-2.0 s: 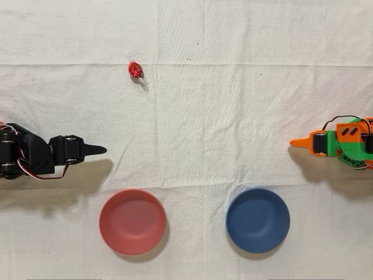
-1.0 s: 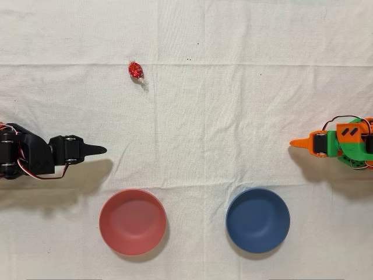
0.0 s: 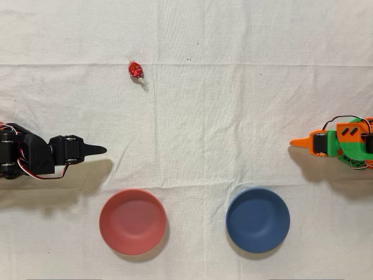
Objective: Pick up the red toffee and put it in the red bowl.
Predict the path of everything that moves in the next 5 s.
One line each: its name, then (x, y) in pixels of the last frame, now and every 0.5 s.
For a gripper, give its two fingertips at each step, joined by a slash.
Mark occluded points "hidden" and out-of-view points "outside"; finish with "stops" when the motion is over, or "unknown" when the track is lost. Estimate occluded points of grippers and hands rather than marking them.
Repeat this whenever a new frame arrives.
gripper: (105, 150)/(105, 150) (105, 150)/(105, 150) (106, 149)/(106, 149) (104, 145)/(104, 145) (102, 101)/(102, 101) (111, 76)/(111, 76) (120, 73)/(120, 73) (122, 70)/(122, 70) (129, 69)/(132, 66) (127, 75)/(136, 60) (128, 77)/(140, 58)

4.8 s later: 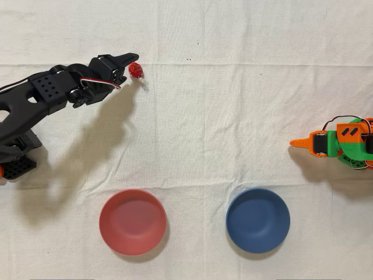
red wrapped toffee: (136, 71) (136, 71) (136, 71) (136, 71) (134, 75) (131, 80) (135, 113) (136, 148) (132, 183) (135, 206) (133, 220)
gripper: (127, 76)/(138, 58) (129, 79)/(140, 60) (135, 79)/(145, 61) (136, 82)/(141, 74) (139, 86)/(144, 79) (132, 85)/(137, 77) (137, 120)/(143, 114) (134, 151)/(140, 146) (131, 186)/(138, 183) (133, 214)/(141, 212) (131, 224)/(138, 223)

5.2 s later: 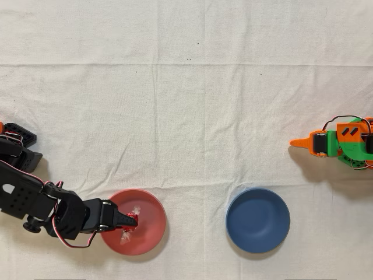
red wrapped toffee: (131, 223) (138, 213) (132, 214) stops
gripper: (128, 226)/(136, 225) (128, 229)/(141, 229) (127, 230)/(145, 230) (117, 206)/(131, 205) (105, 171)/(110, 169) (99, 161)/(99, 161) (99, 154)/(99, 154) (104, 151)/(104, 151) (104, 148)/(104, 148) stops

